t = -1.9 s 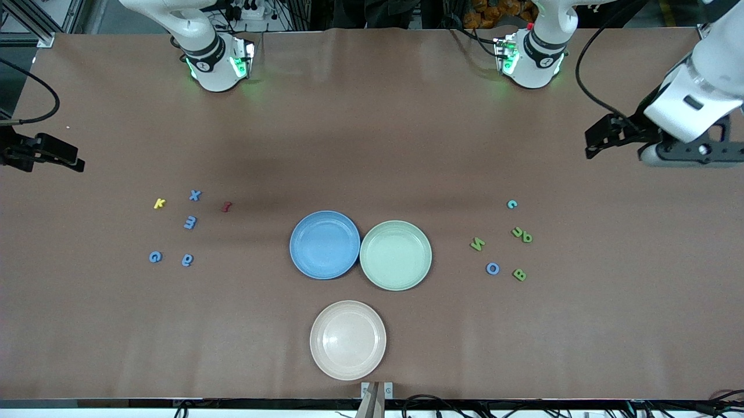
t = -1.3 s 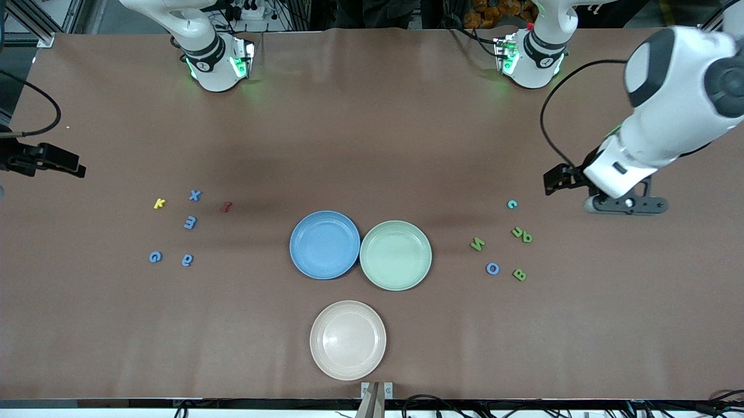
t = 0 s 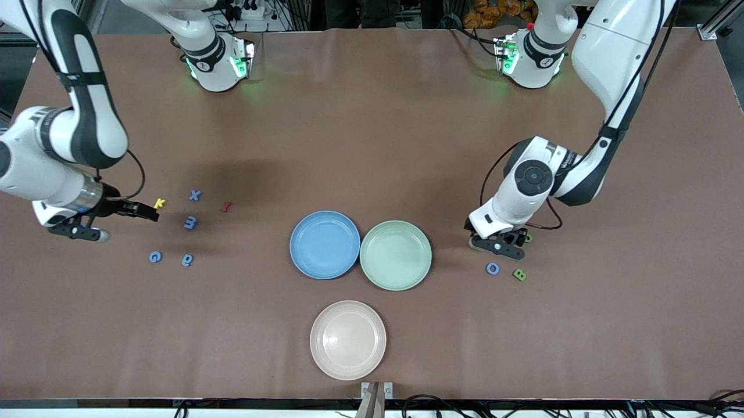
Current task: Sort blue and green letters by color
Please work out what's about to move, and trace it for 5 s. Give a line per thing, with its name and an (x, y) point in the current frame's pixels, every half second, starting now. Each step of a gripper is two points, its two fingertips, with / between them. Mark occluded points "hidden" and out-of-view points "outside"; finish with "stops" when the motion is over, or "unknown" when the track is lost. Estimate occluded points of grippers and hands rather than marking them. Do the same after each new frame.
robot's left gripper: (474, 235)/(505, 244) (458, 230)/(487, 241) (460, 231)/(489, 242) (462, 235)/(490, 246) (465, 238)/(489, 248) (473, 242)/(487, 248) (458, 241)/(469, 245) (405, 223)/(416, 228) (394, 230)/(405, 234) (390, 240)/(409, 246) (450, 254)/(482, 266)
robot's right gripper: (126, 213)/(156, 218) (158, 206)/(185, 211) (172, 196)/(198, 202) (175, 189)/(201, 195) (183, 187)/(207, 193) (186, 187)/(209, 193) (191, 189)/(205, 193) (192, 190)/(202, 193) (192, 192)/(201, 194) (192, 192)/(201, 195) (187, 196)/(196, 198)

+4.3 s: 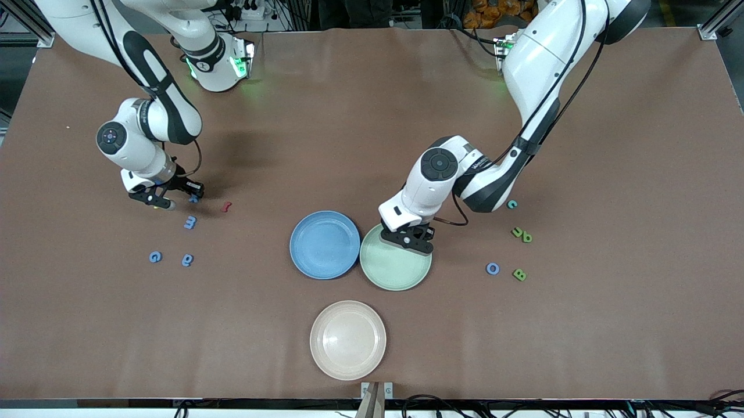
blue letter X: (194, 196) (192, 202) (198, 216) (214, 233) (285, 253) (317, 248) (334, 245) stops
green letter B: (520, 275) (520, 275) (520, 275) (520, 275) hidden hidden hidden hidden hidden hidden (402, 236)
robot's left gripper: (393, 238)/(406, 242) (412, 249)/(442, 259) (489, 257)/(519, 272) (515, 261)/(540, 282) (508, 262)/(529, 281) (509, 266)/(528, 283) (514, 271)/(524, 280) (514, 272)/(523, 281) (495, 271)/(505, 279) (430, 253)/(441, 259) (402, 236)/(418, 245)
robot's right gripper: (192, 192)/(201, 195) (190, 195)/(199, 197) (180, 202)/(189, 204) (210, 227)/(221, 228) (281, 248)/(291, 247) (319, 241)/(331, 240) (277, 248)/(308, 249) (179, 254)/(209, 263) (157, 234)/(184, 245) (173, 220)/(199, 230) (178, 216)/(202, 226)

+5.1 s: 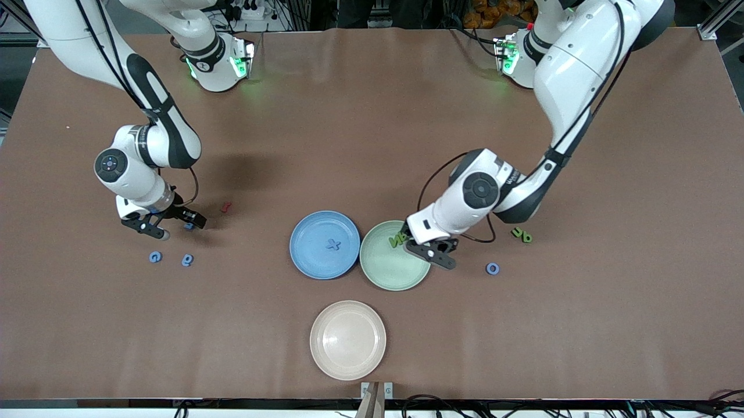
blue letter E: (189, 222) (189, 222) (189, 223) (191, 226) (230, 238) (290, 241) (314, 245) stops
robot's left gripper: (407, 239)/(429, 249) (462, 245)/(491, 256) (494, 230)/(523, 245) (516, 233)/(544, 246) (530, 239)/(553, 240) (530, 240)/(551, 237) (526, 242)/(545, 239) (523, 243)/(541, 241) (521, 242)/(538, 241) stops
robot's right gripper: (179, 216)/(202, 225) (187, 221)/(199, 226) (189, 222)/(196, 225) (184, 223)/(192, 226) (233, 237)/(242, 239) (295, 239)/(303, 241) (307, 238)/(325, 243) (249, 244)/(279, 255) (161, 252)/(190, 263) (158, 257)/(185, 269) (171, 255)/(197, 265)

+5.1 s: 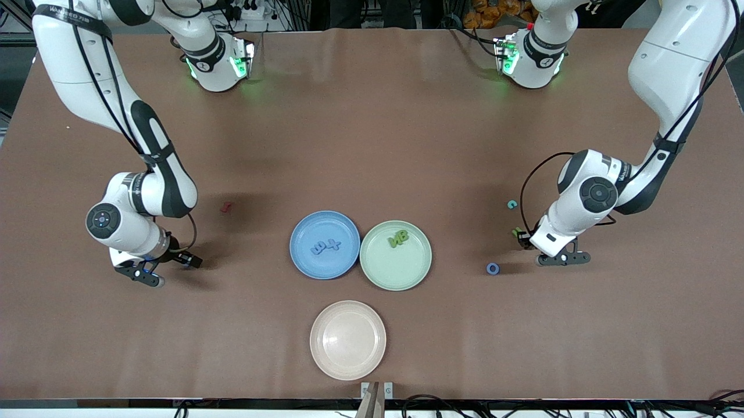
blue lowercase letter g: (187, 260) (188, 260) (197, 260) (258, 247) (299, 235) (327, 231) (339, 231) stops
robot's left gripper: (527, 247)/(536, 246) (490, 243)/(499, 244) (424, 225)/(434, 228) (403, 237)/(412, 241) (401, 248)/(427, 257) (465, 257)/(493, 276) (497, 240)/(518, 259) (506, 230)/(524, 248) (511, 224)/(528, 241) stops
robot's right gripper: (175, 255)/(198, 264) (186, 260)/(194, 263) (190, 258)/(198, 261) (259, 246)/(268, 247) (296, 233)/(305, 235) (294, 229)/(316, 238) (220, 240)/(248, 252) (139, 246)/(169, 257) (140, 261)/(170, 267) (138, 254)/(167, 259) (141, 254)/(167, 259)

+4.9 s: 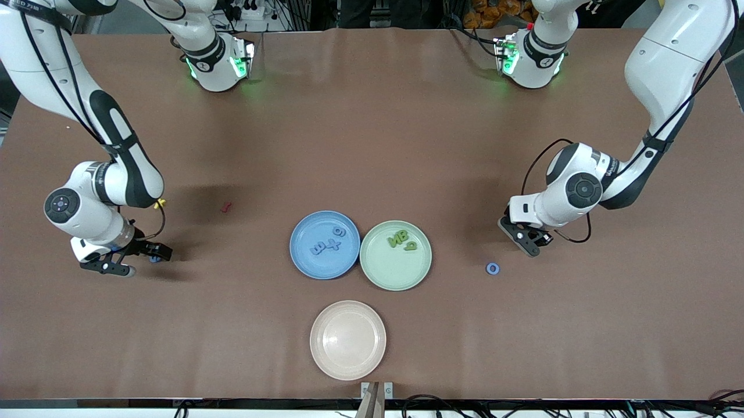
round blue letter G: (155, 257) (155, 257) (170, 261) (222, 257) (283, 244) (314, 235) (324, 235) stops
robot's left gripper: (509, 223)/(525, 239) (510, 224)/(524, 238) (511, 225)/(522, 237) (513, 227)/(522, 236) (509, 233)/(515, 239) (439, 223)/(447, 229) (400, 222)/(408, 227) (393, 235)/(420, 249) (451, 252)/(492, 265) (554, 233)/(606, 238) (616, 190)/(670, 189)
robot's right gripper: (140, 253)/(168, 258) (152, 258)/(162, 260) (158, 261)/(169, 263) (222, 258)/(233, 260) (280, 243)/(291, 244) (312, 234)/(324, 235) (256, 246)/(287, 250) (161, 254)/(192, 263) (77, 235)/(109, 245) (23, 181)/(61, 192) (10, 138)/(52, 150)

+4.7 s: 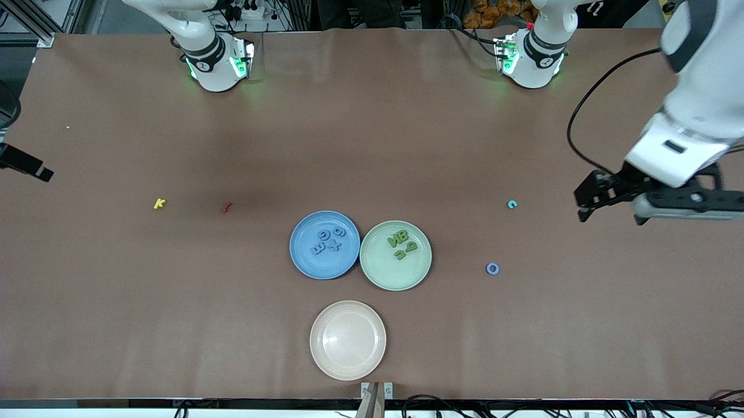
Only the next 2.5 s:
robot's left gripper: (578, 221)/(630, 224) (625, 178)/(679, 176) (639, 159)/(694, 158) (636, 148)/(691, 148) (629, 139)/(684, 142) (621, 138)/(675, 142)
robot's right gripper: (11, 167)/(51, 179) (14, 131)/(56, 143) (37, 152)/(81, 164) (38, 154)/(82, 164) (52, 157)/(97, 164) (54, 158)/(101, 163)

